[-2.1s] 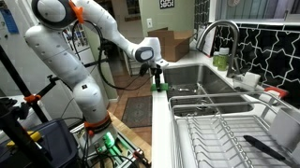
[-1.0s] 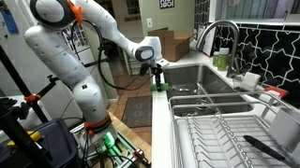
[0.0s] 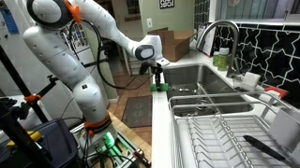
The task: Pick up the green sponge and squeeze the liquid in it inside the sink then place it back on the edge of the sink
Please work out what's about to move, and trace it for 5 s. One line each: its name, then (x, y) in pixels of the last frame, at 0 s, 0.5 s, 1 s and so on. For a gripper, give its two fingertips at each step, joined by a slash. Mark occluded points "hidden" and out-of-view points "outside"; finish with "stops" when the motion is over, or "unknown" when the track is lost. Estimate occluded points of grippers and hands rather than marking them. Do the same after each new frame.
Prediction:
green sponge: (160, 87) (161, 85) (161, 83) (163, 80) (167, 73) (170, 66) (173, 57) (177, 51) (180, 47) (182, 44) (183, 42)
gripper: (159, 90)/(159, 85) (159, 89)/(159, 85) (160, 87)/(160, 83) (162, 83)/(163, 78) (166, 76)/(167, 72) (170, 69)/(170, 64) (173, 60)/(173, 56) (176, 54)/(176, 50) (179, 50)/(179, 46) (181, 46)/(182, 43) (183, 45)/(183, 42)

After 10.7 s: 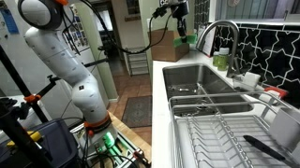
green sponge: (186, 41) (183, 48) (177, 63) (168, 81) (164, 88) (163, 87) (161, 86) stops
gripper: (185, 43)/(186, 42) (184, 47)/(184, 46) (176, 68)/(176, 67) (167, 85)/(167, 84) (163, 89)/(163, 88) (162, 88)/(162, 87) (161, 89)/(161, 86) (159, 91)/(160, 84) (159, 87)/(160, 80) (157, 69)/(158, 62) (154, 60)/(156, 54)

